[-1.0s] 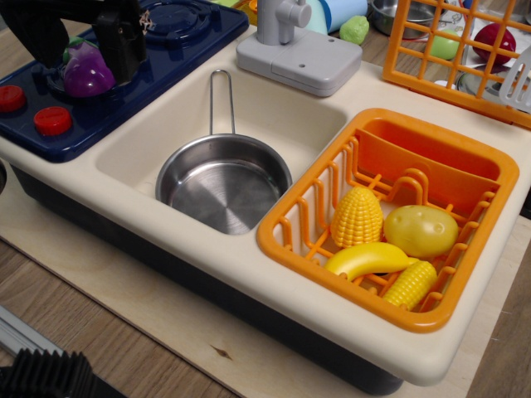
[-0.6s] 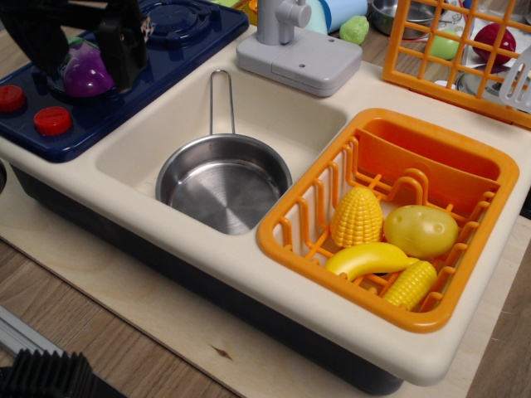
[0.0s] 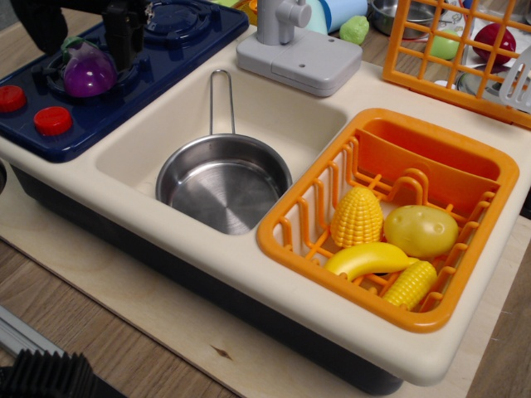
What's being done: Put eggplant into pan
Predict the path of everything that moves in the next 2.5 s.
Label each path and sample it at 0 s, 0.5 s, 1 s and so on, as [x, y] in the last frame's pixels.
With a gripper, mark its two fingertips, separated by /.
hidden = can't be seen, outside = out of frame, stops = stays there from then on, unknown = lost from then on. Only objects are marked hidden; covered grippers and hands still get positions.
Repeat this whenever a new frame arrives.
purple toy eggplant: [87, 70] [85, 71] [82, 72] [138, 78] [193, 84] [220, 162]
black robot gripper: [51, 54]/[124, 68] [52, 69]/[120, 81] [52, 85]/[116, 95] [107, 91]/[174, 101] [162, 98]/[231, 108] [185, 128]/[271, 135]

